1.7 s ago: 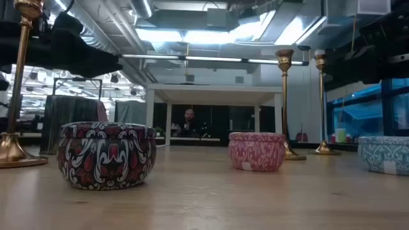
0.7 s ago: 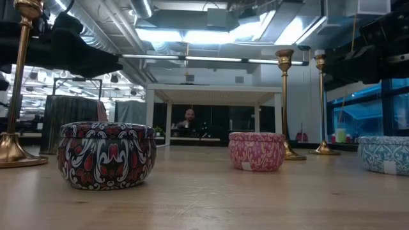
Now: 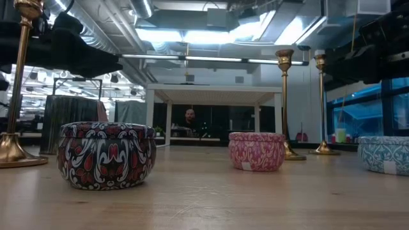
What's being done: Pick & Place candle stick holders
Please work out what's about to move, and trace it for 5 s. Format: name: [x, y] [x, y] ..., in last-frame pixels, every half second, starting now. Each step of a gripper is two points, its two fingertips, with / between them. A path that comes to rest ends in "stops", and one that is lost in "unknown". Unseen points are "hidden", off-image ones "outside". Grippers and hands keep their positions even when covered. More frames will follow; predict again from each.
brass candlestick holder: [322, 103] [322, 103] [322, 103] [322, 103] [322, 103] [322, 103] [322, 103] [322, 103] [321, 103] [308, 70] [285, 40]
robot's right gripper: [325, 67]/[325, 67] [325, 54]/[325, 54] [325, 41]/[325, 41] [332, 40]/[326, 45] [342, 46]/[334, 53] [332, 69]/[334, 71] [323, 73]/[328, 74] [318, 78]/[323, 79] [320, 80]/[320, 81] [310, 42]/[311, 42] [287, 9]/[288, 9]

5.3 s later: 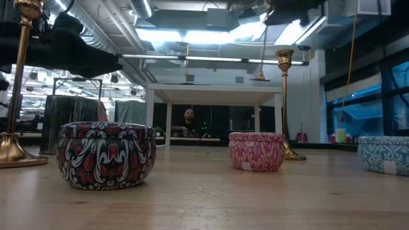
brass candlestick holder: [264, 43] [252, 57] [251, 57] [249, 58] stops
brass candlestick holder: [285, 105] [285, 105] [285, 105] [285, 105] [285, 105] [285, 105] [285, 105] [285, 105] [285, 105] [284, 100] [278, 64]
robot's right gripper: [265, 23]/[265, 23] [253, 43]/[253, 43] [252, 42]/[252, 42] [249, 45]/[249, 46] [248, 46]/[253, 50] [275, 37]/[278, 45] [303, 33]/[300, 44] [309, 73]/[302, 80] [285, 81]/[279, 86] [280, 83]/[279, 85] [272, 37]/[272, 38]

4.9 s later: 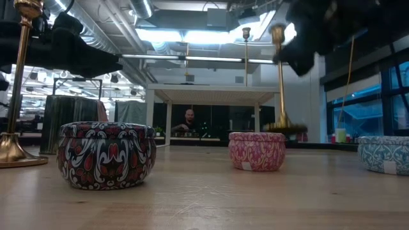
brass candlestick holder: [282, 79] [265, 22] [256, 38] [249, 58] [251, 59] stops
robot's left gripper: [123, 68]/[119, 61] [123, 68]/[119, 61] [123, 68]/[119, 61] [123, 68]/[119, 61] [123, 68]/[119, 61] [123, 68]/[119, 61] [123, 68]/[119, 61] [123, 68]/[119, 61] [123, 72]/[119, 59] [107, 47]/[62, 20] [108, 48]/[67, 18]
robot's right gripper: [275, 54]/[274, 55] outside [255, 28]/[255, 29] [248, 48]/[248, 48] [250, 50]/[251, 51] [257, 43]/[260, 48] [295, 25]/[295, 39] [283, 18]/[278, 37] [270, 14]/[268, 34] outside/[265, 14] outside/[261, 4]

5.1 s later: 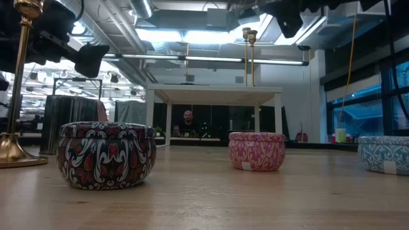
brass candlestick holder: [18, 84] [18, 84] [18, 84] [18, 84] [18, 84] [20, 79] [112, 44] [184, 31] [212, 27] [209, 31] [209, 32]
robot's left gripper: [108, 49]/[67, 17] [87, 44]/[25, 3] [81, 66]/[19, 29] [69, 68]/outside [63, 63]/outside [45, 42]/[42, 40] [130, 15]/[129, 14] [193, 15]/[193, 15] [222, 9]/[222, 8] [220, 13]/[220, 13] [220, 14]/[221, 14]
robot's right gripper: outside/[261, 6] outside/[257, 11] [255, 5]/[251, 26] [251, 6]/[248, 27] [251, 4]/[247, 25] [252, 4]/[247, 25] [241, 7]/[238, 26] [216, 7]/[217, 18] [212, 22]/[214, 30] [212, 19]/[213, 26] [212, 16]/[212, 24]

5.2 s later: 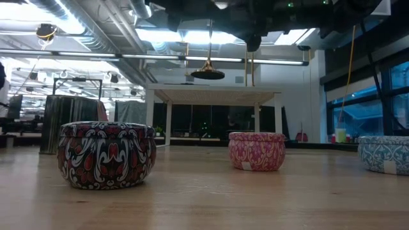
brass candlestick holder: [210, 33] [210, 34] [217, 29] [230, 29] [243, 28] [254, 35] [258, 48] [258, 54] stops
robot's left gripper: [221, 14]/[221, 13] [221, 14]/[221, 13] [226, 8]/[226, 8] [227, 12]/[227, 10] [202, 5]/outside [169, 17]/[167, 7] [152, 22]/[149, 11] [152, 22]/[149, 11] [152, 22]/[149, 11] [151, 24]/[147, 13] [125, 22]/[119, 8]
robot's right gripper: [212, 16]/[213, 23] [212, 18]/[213, 25] [212, 14]/[213, 20] [212, 21]/[212, 22] [228, 19]/[228, 20] [251, 21]/[251, 22] [257, 46]/[258, 47] [253, 50]/[254, 50] [253, 50]/[253, 50] [252, 47]/[255, 52] [271, 44]/[269, 55]

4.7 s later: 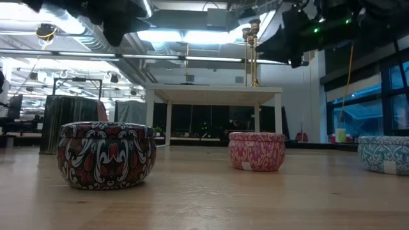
black and red floral tin: [107, 156] [107, 156] [107, 156] [107, 156] [106, 156] [106, 155] [104, 156] [103, 156] [103, 149] [111, 116] [140, 74]
robot's left gripper: [149, 27]/[146, 16] [125, 28]/[116, 8] [126, 63]/[87, 23] [140, 89]/[61, 48] [162, 100]/[102, 76] [148, 125]/[78, 98] [145, 125]/[57, 115] [145, 147]/[47, 148] [139, 147]/[63, 146] [140, 117]/[75, 107] [155, 72]/[110, 55]
robot's right gripper: [256, 48]/[259, 55] [281, 30]/[272, 46] [285, 14]/[272, 33] [277, 6]/[264, 27] [276, 15]/[262, 36] [272, 12]/[259, 34] [272, 11]/[259, 33] [270, 9]/[258, 31] [271, 11]/[258, 32] [276, 15]/[262, 37] [285, 7]/[266, 31]

